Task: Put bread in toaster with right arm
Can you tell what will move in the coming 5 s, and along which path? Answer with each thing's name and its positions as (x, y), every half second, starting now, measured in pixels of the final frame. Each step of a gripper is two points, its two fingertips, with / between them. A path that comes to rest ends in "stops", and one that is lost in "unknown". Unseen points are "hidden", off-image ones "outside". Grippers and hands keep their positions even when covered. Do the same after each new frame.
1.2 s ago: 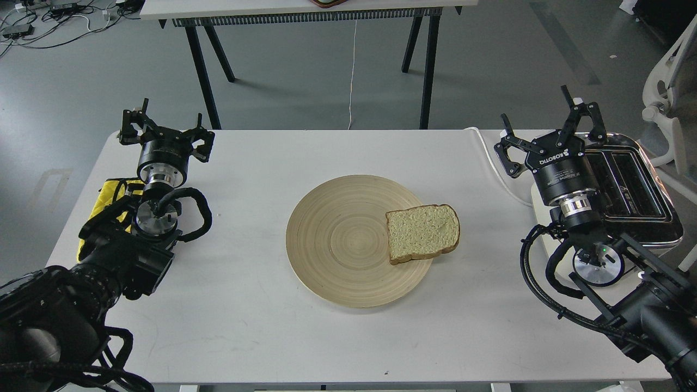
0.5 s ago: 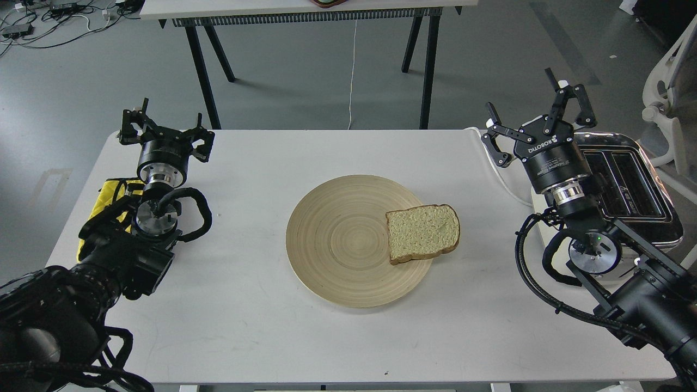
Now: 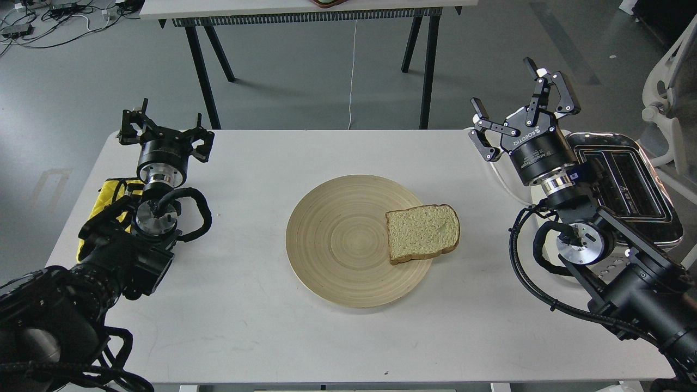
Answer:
slice of bread: (423, 233) (423, 233) (423, 233) (423, 233) (421, 233) (421, 223) (442, 171) (503, 80) (587, 42) (641, 33) (658, 69)
robot's right gripper: (527, 63)/(479, 99) (458, 106)/(456, 139) (467, 161)/(479, 188) (458, 211)/(476, 234) (447, 215)/(456, 227) (452, 216)/(452, 216) (464, 138)/(464, 138) (567, 51)/(567, 51) (648, 19)/(648, 19) outside outside

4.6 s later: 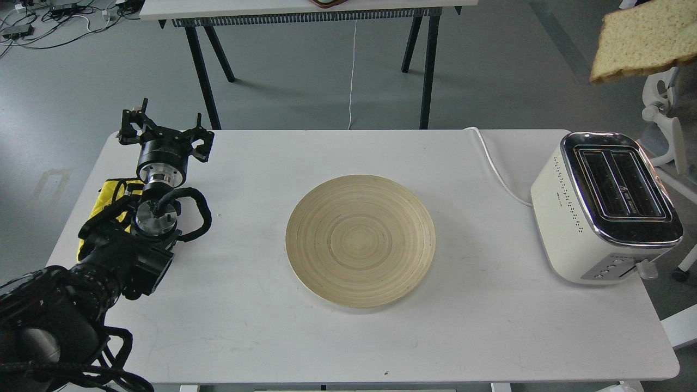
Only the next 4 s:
slice of bread: (650, 39) (661, 80) (661, 116) (653, 146) (635, 159) (611, 172) (603, 176) stops
robot's right gripper: outside outside outside outside (676, 135)/(676, 136) (638, 132)/(665, 152) (624, 80)/(638, 112) (524, 73)/(491, 117) (487, 88)/(451, 124)

